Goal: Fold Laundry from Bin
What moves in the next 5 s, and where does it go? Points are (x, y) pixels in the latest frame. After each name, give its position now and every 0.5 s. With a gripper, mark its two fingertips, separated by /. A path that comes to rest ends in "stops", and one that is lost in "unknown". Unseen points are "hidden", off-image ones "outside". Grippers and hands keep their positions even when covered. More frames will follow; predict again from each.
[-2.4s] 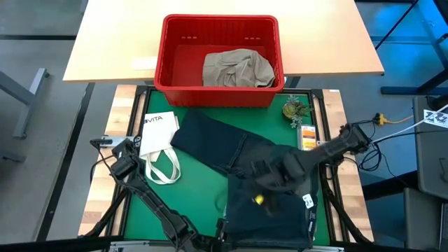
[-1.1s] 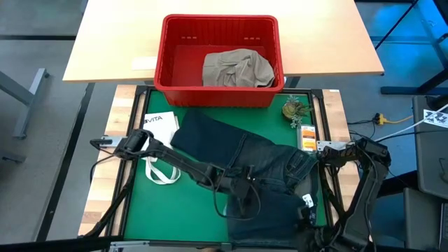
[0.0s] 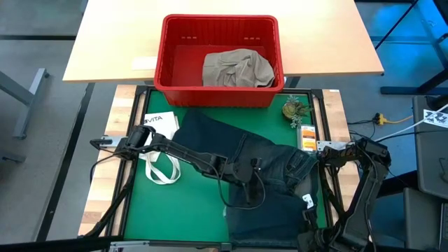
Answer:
left gripper: (258, 199)/(253, 201) (260, 199)/(256, 201) (263, 198)/(259, 201) (266, 198)/(262, 201) (270, 191)/(266, 193) (267, 186)/(263, 189) (257, 185)/(253, 188) (245, 185)/(241, 187) (238, 185)/(235, 187) stops
right gripper: (305, 226)/(307, 223) (305, 226)/(307, 223) (305, 227)/(307, 223) (305, 227)/(307, 223) (305, 230)/(307, 227) (305, 230)/(307, 226) (304, 221)/(306, 218) (303, 211)/(305, 207) (301, 204)/(303, 201) (298, 202)/(300, 198) (293, 195)/(295, 192)

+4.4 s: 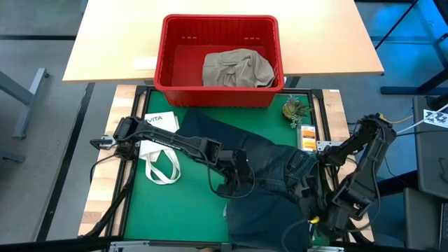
left gripper: (239, 187)/(236, 188) (240, 187)/(237, 188) (240, 185)/(236, 186) (240, 183)/(236, 185) (239, 181)/(236, 183) (239, 182)/(236, 183) (239, 185)/(236, 186) (239, 197)/(236, 199) (239, 197)/(236, 198) (237, 195)/(234, 196) (236, 193)/(232, 194)
right gripper: (300, 203)/(302, 200) (293, 196)/(295, 193) (293, 193)/(295, 190) (293, 191)/(295, 187) (292, 188)/(294, 185) (292, 190)/(294, 186) (293, 195)/(295, 191) (298, 212)/(300, 209) (300, 211)/(302, 208) (302, 207)/(304, 204) (299, 199)/(301, 196)

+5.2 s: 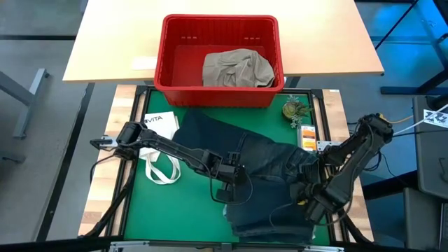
left gripper: (235, 192)/(232, 193) (235, 190)/(231, 191) (235, 200)/(231, 201) (235, 213)/(231, 214) (235, 225)/(232, 228) (236, 234)/(232, 236) (236, 235)/(233, 237) (238, 234)/(235, 237) stops
right gripper: (294, 194)/(296, 190) (295, 194)/(297, 191) (298, 204)/(300, 200) (302, 215)/(304, 211) (307, 226)/(309, 223) (303, 230)/(305, 226) (302, 231)/(304, 228) (301, 234)/(303, 231) (298, 236)/(301, 233) (297, 238)/(300, 235) (289, 235)/(291, 232)

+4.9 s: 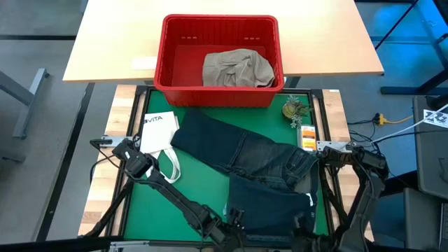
left gripper: (242, 235)/(238, 238) (240, 236)/(237, 239) (237, 237)/(234, 240) (234, 238)/(231, 241) (235, 239)/(232, 242) (239, 242)/(236, 244) (246, 231)/(243, 233) (251, 222)/(246, 225) (249, 223)/(245, 226) (245, 225)/(241, 228) (232, 234)/(229, 237)
right gripper: (295, 238)/(298, 235) (265, 225)/(267, 221) (248, 207)/(250, 203) (247, 202)/(249, 199) (252, 204)/(254, 201) (271, 217)/(273, 213) (284, 229)/(286, 226) (292, 237)/(295, 234) (295, 237)/(298, 234) stops

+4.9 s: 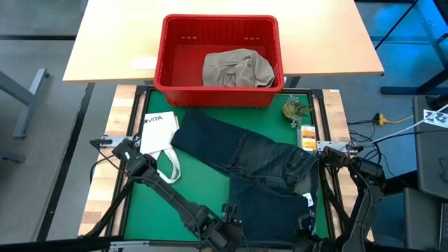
right gripper: (298, 237)/(301, 235) (298, 238)/(300, 235) (297, 239)/(300, 236) (272, 231)/(275, 228) (247, 223)/(249, 220) (241, 211)/(244, 208) (246, 197)/(250, 195) (246, 190)/(251, 188) (244, 185)/(249, 183) stops

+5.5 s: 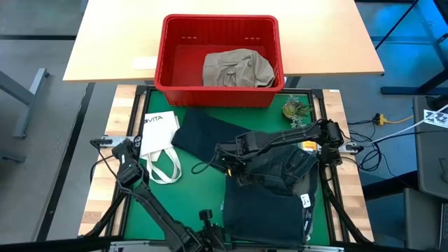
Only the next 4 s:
left gripper: (225, 233)/(223, 237) (225, 233)/(223, 236) (224, 233)/(222, 236) (224, 232)/(222, 236) (229, 224)/(226, 227) (235, 212)/(231, 214) (241, 193)/(237, 195) (244, 192)/(240, 193) (247, 196)/(242, 197)
right gripper: (240, 185)/(244, 183) (242, 182)/(247, 179) (245, 178)/(249, 175) (247, 174)/(251, 172) (284, 167)/(288, 165) (315, 165)/(320, 163) (323, 179)/(327, 177) (324, 189)/(328, 186) (325, 198)/(328, 195)

